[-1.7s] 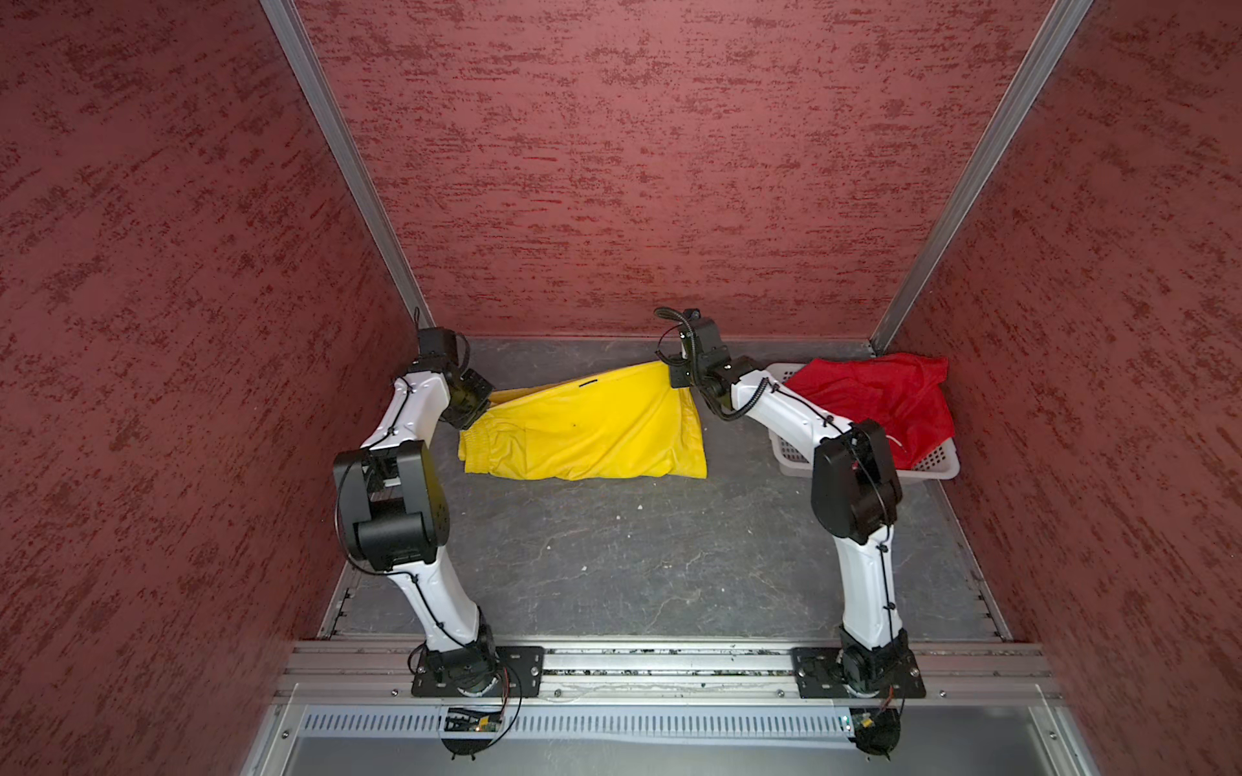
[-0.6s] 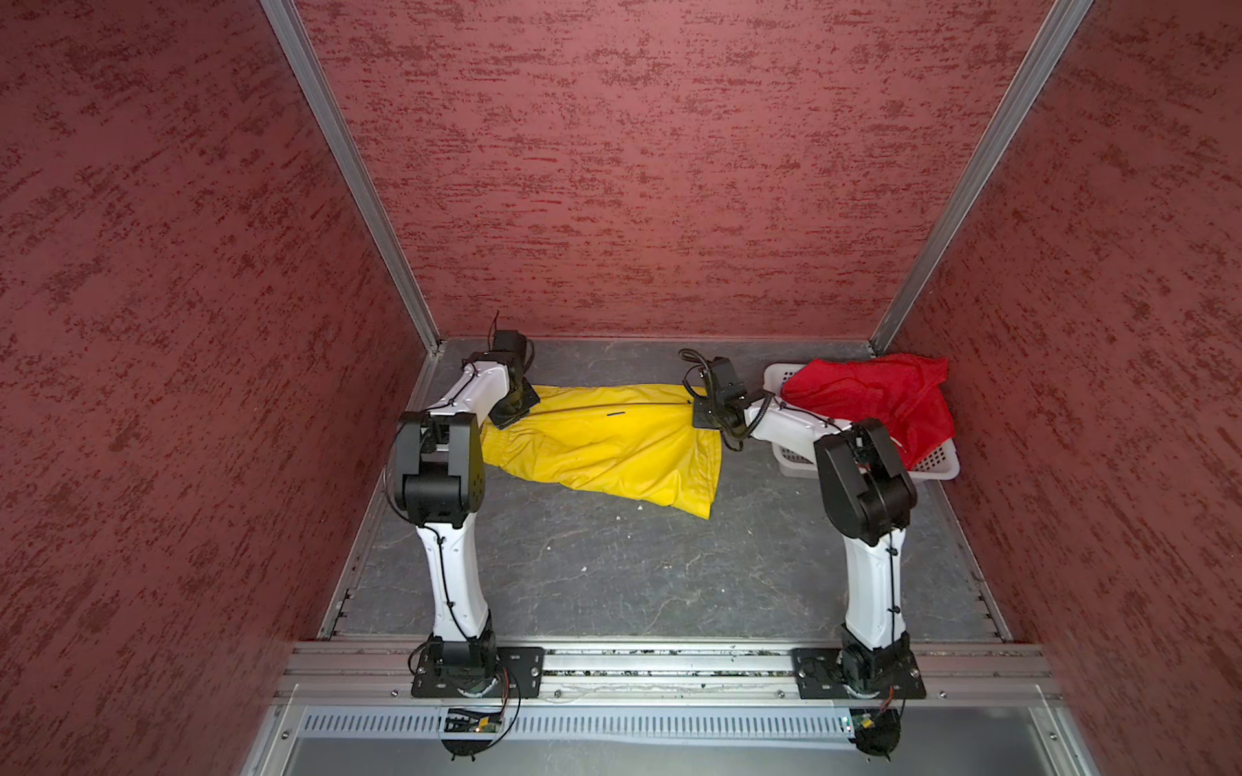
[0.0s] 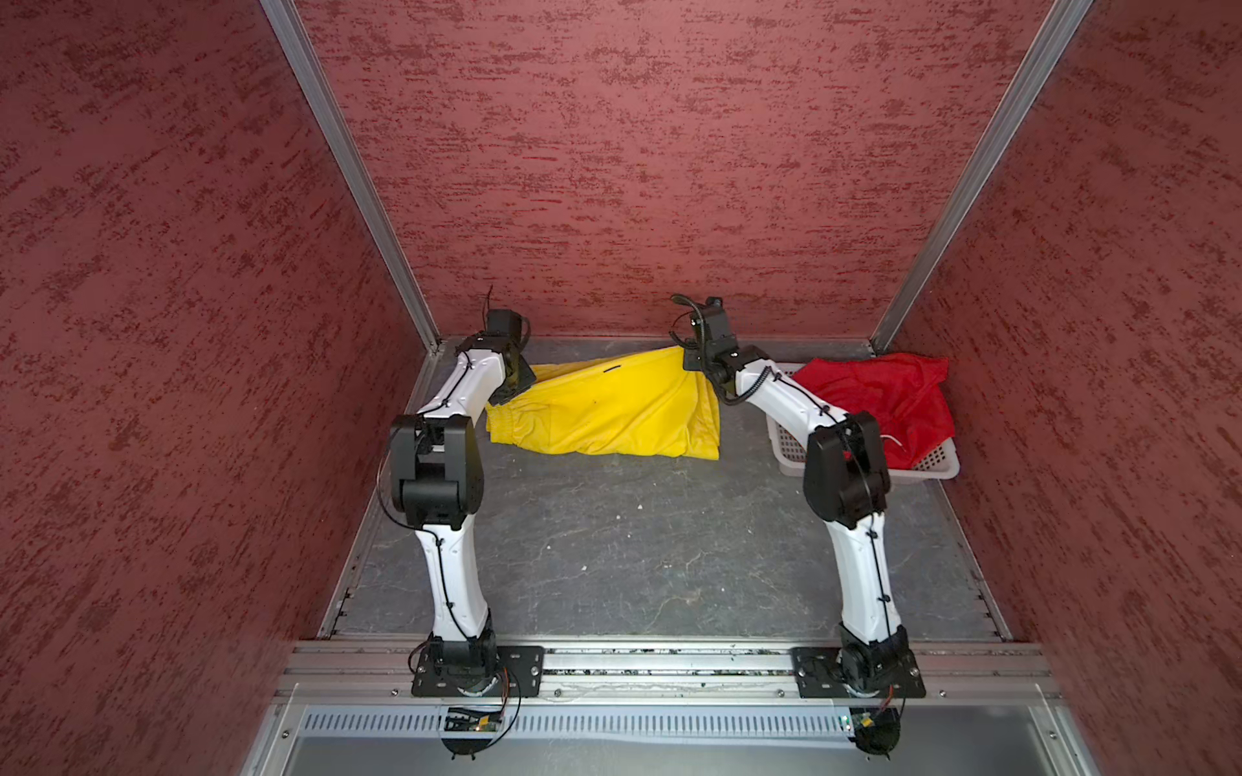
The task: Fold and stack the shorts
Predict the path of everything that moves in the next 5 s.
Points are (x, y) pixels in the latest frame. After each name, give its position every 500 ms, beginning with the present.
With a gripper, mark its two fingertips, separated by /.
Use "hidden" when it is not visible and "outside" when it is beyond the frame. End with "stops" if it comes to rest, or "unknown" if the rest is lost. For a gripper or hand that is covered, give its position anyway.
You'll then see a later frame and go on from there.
yellow shorts: (611, 407) (610, 406) (609, 405) (609, 405) (613, 413) (648, 450) (656, 458) (656, 458) (627, 463) (604, 467) (605, 466)
robot's left gripper: (504, 393)/(514, 388) (470, 373)/(501, 355) (501, 428)/(530, 412) (500, 435)/(528, 419) (486, 435)/(501, 425) (474, 454)/(494, 438) (509, 373)/(538, 357) (585, 385)/(617, 387) (556, 415)/(569, 415) (527, 415)/(561, 412) (578, 437)/(616, 445)
robot's right gripper: (705, 347)/(707, 347) (707, 343)/(731, 344) (710, 386)/(735, 389) (697, 439)/(719, 443) (715, 462)/(716, 462) (754, 513)/(772, 518) (736, 430)/(760, 433) (710, 416)/(736, 416) (672, 430)/(693, 429) (632, 412)/(655, 411) (701, 402)/(724, 406)

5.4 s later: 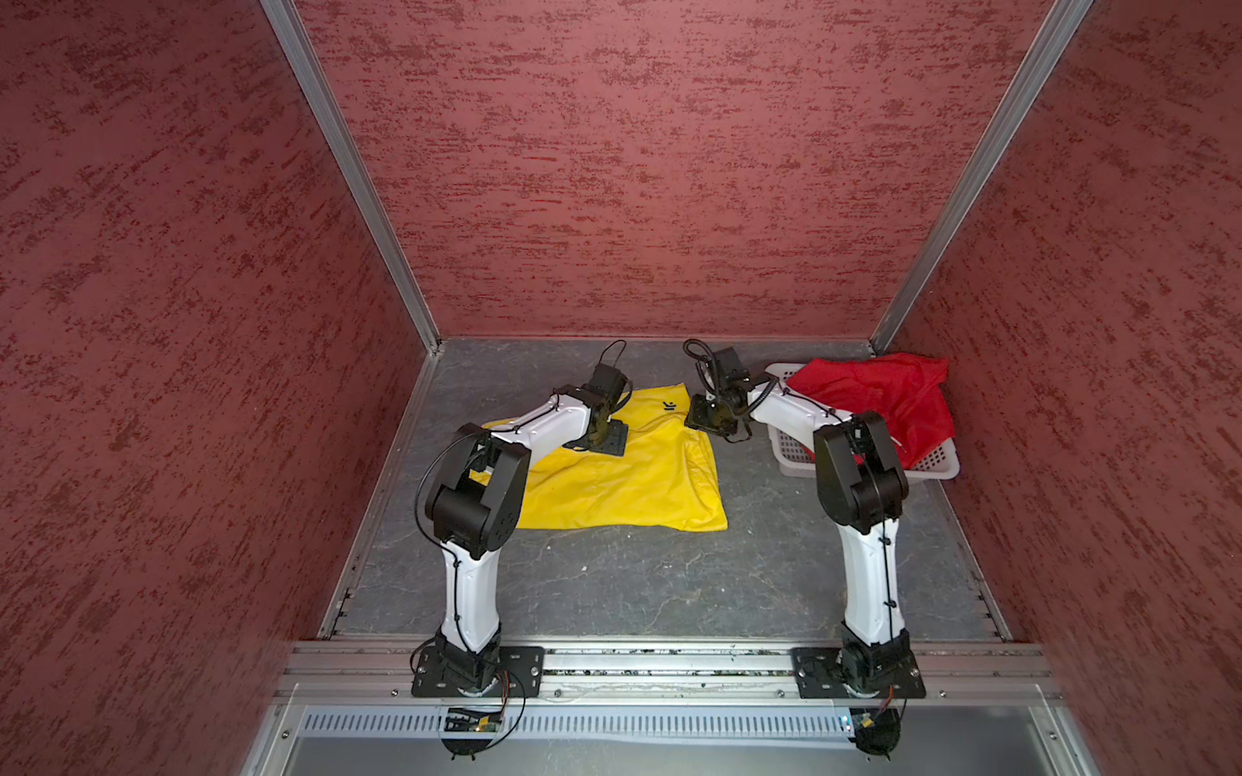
yellow shorts: (605, 466) (605, 463) (605, 460) (607, 440) (602, 427) (600, 425) (600, 425) (613, 435) (631, 448) stops
robot's left gripper: (581, 440)/(616, 446) (589, 446)/(606, 449) (597, 436)/(598, 436) (598, 401)/(599, 401) (589, 391)/(589, 391) (538, 376)/(567, 375) (520, 432)/(545, 427) (497, 443)/(519, 433) (480, 452)/(502, 436) (508, 435)/(532, 422) (569, 454)/(580, 451)
robot's right gripper: (686, 422)/(703, 427) (679, 411)/(691, 415) (688, 405)/(688, 405) (685, 348)/(686, 348) (676, 371)/(677, 371) (673, 374)/(691, 377) (675, 394)/(696, 396) (689, 425)/(709, 427) (721, 464)/(743, 468) (682, 421)/(709, 423) (650, 422)/(650, 422)

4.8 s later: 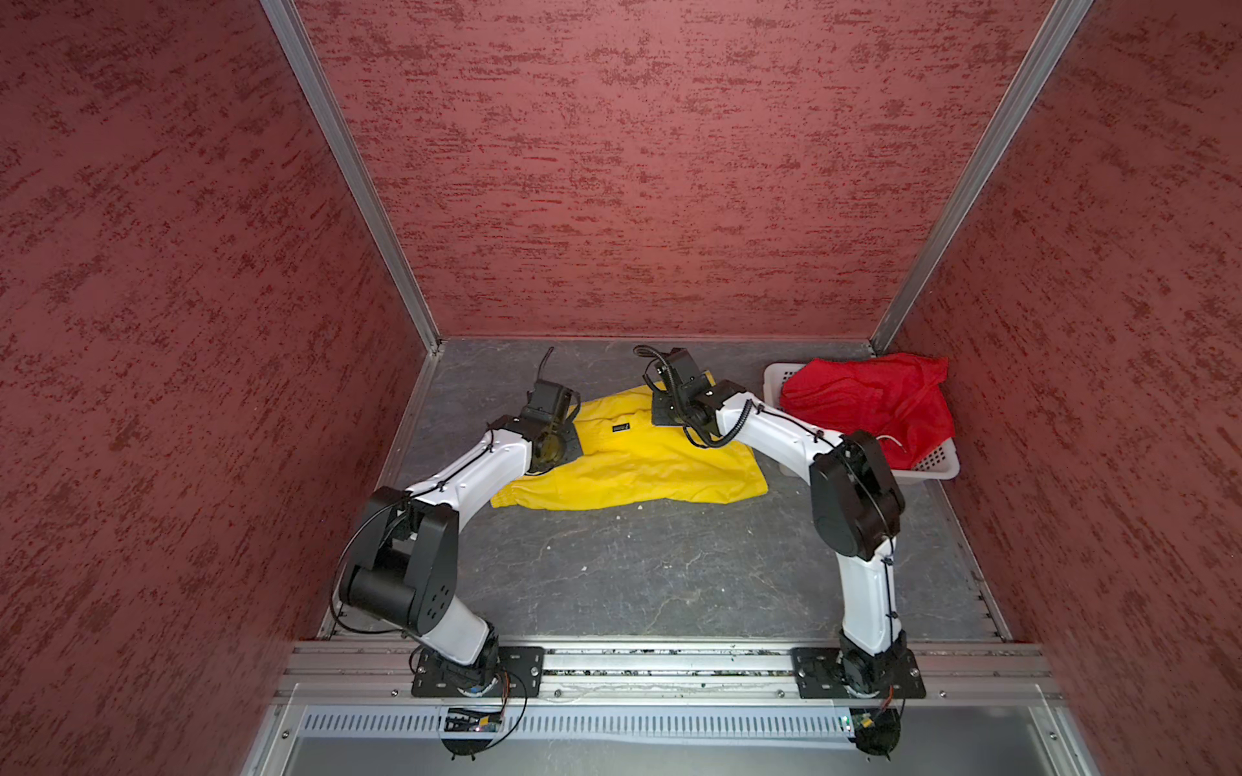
robot's left gripper: (556, 453)/(567, 449) (573, 459)/(583, 456) (579, 472)/(589, 468) (581, 467)/(598, 461) (505, 420)/(544, 393) (440, 471)/(472, 430) (454, 507)/(482, 463) (473, 515)/(497, 473) (511, 492)/(534, 454) (535, 481)/(548, 460) (528, 445)/(531, 442)
robot's right gripper: (666, 407)/(666, 407) (634, 439)/(634, 439) (646, 381)/(646, 381) (658, 373)/(659, 374) (626, 342)/(665, 332) (529, 461)/(562, 426) (507, 517)/(533, 477) (526, 488)/(531, 483) (551, 484)/(551, 483) (556, 489)/(557, 489) (574, 466)/(583, 463)

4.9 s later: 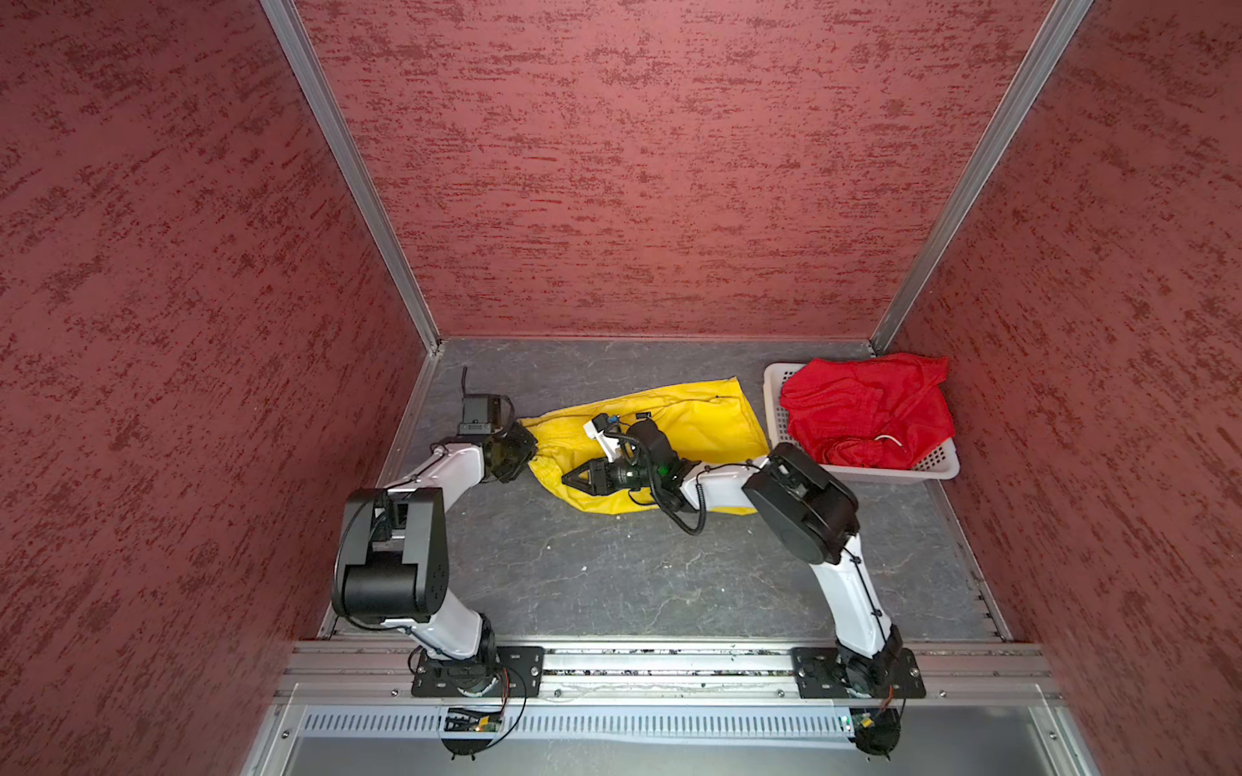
yellow shorts: (648, 448) (637, 454) (602, 470) (589, 474) (603, 478) (618, 476) (625, 473) (627, 473) (629, 472) (632, 469) (604, 453)
robot's left gripper: (533, 453)/(535, 450) (515, 429)/(517, 427) (500, 412)/(503, 409) (487, 405)/(491, 403) (542, 393)/(546, 392) (627, 430)/(633, 433) (655, 436)/(684, 455) (574, 434)/(605, 435) (549, 474)/(576, 455) (563, 482)/(580, 467) (561, 450)/(562, 450)
robot's right gripper: (564, 476)/(573, 473) (623, 436)/(624, 436) (554, 471)/(555, 471) (621, 461)/(621, 461) (667, 496)/(668, 497) (672, 486)/(673, 486) (684, 484)/(684, 484) (689, 449)/(692, 450) (664, 466)/(665, 466) stops

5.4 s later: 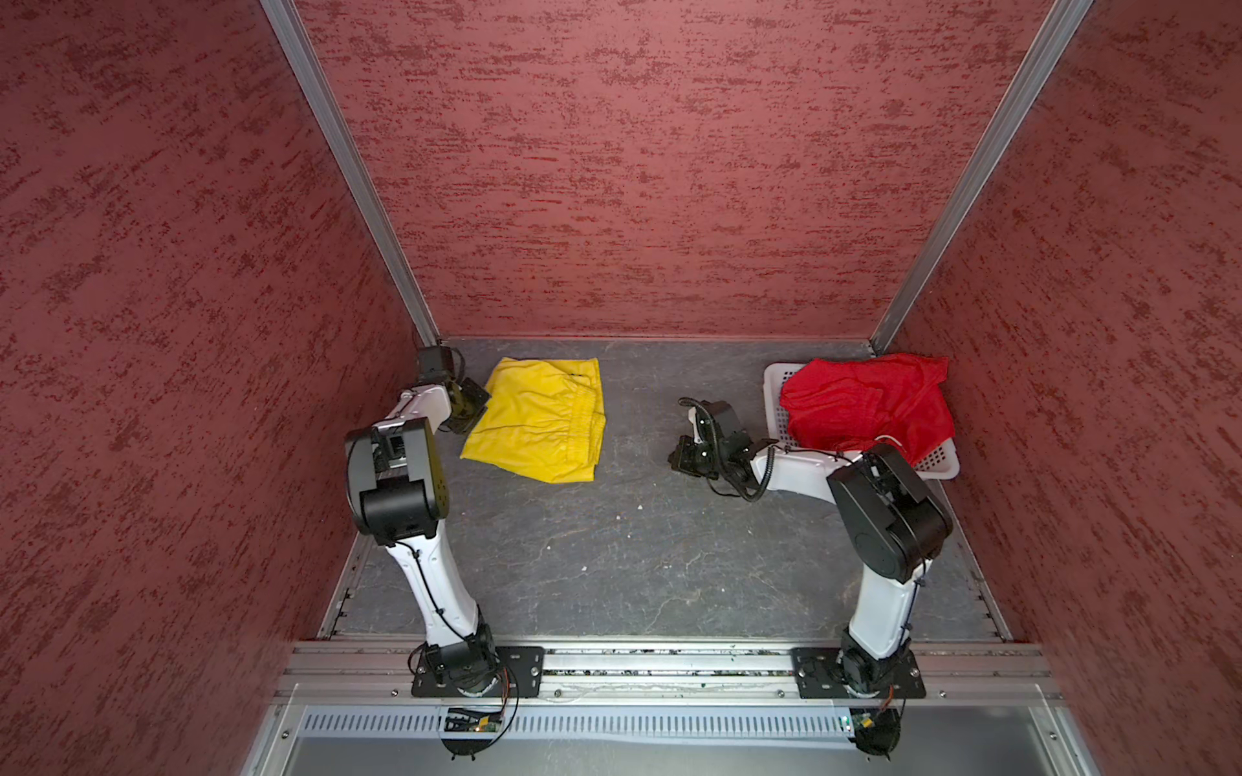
yellow shorts: (538, 419) (505, 399) (498, 402) stops
red drawstring shorts: (869, 409) (869, 409) (869, 409) (869, 409) (871, 411) (866, 411) (850, 374) (739, 426) (695, 482) (695, 497) (695, 497)
robot's left gripper: (485, 409)/(485, 409) (452, 376)/(452, 376) (414, 387)/(436, 363) (525, 372)/(556, 358) (575, 397)/(608, 392) (589, 397)/(609, 394) (589, 397)/(609, 393) (567, 382)/(590, 376) (548, 401)/(570, 391) (542, 425)/(571, 414) (606, 444)/(639, 439)
robot's right gripper: (670, 458)/(670, 458) (677, 462)/(677, 463) (681, 459)/(682, 459) (757, 394)/(798, 408) (836, 430)/(876, 457) (845, 431)/(847, 432) (858, 301)/(859, 302) (703, 318)/(704, 318) (618, 429)/(638, 424) (627, 462)/(655, 453) (739, 444)/(776, 448)

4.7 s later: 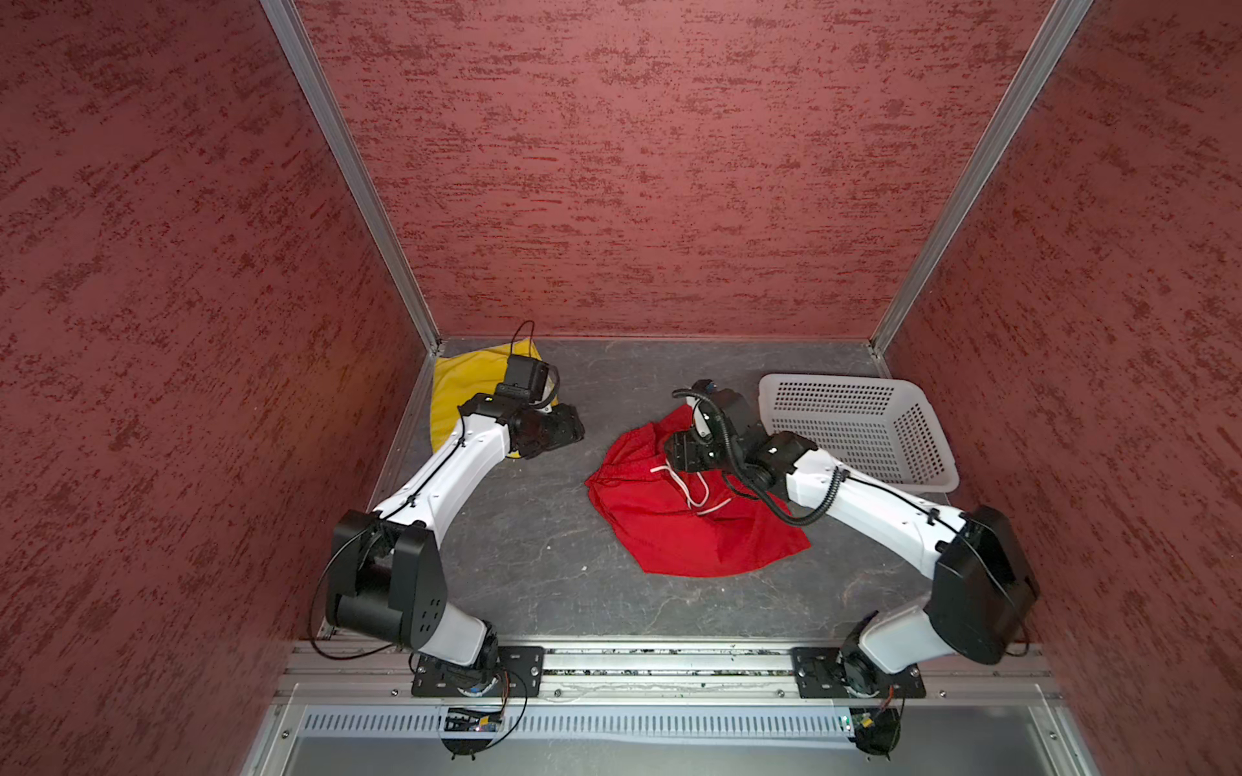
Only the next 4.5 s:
red drawstring shorts: (695, 497) (695, 497) (695, 497) (695, 497) (696, 498) (692, 487) (675, 472) (664, 481) stops
white plastic basket: (854, 433) (854, 433) (838, 427) (823, 386) stops
robot's left gripper: (552, 442)/(584, 431) (627, 438)/(660, 436) (633, 447)/(660, 447) (631, 454)/(661, 454) (657, 468)/(665, 468) (671, 419)/(673, 419) (560, 453)/(561, 452) (546, 461)/(567, 450) (590, 405)/(625, 405) (590, 423)/(619, 428)
robot's right gripper: (665, 447)/(695, 443) (755, 446)/(788, 450) (745, 429)/(756, 428) (742, 404)/(750, 402) (755, 389)/(788, 389) (778, 371)/(810, 378) (754, 384)/(780, 390) (723, 417)/(749, 420) (713, 443)/(740, 444) (726, 442)/(754, 445)

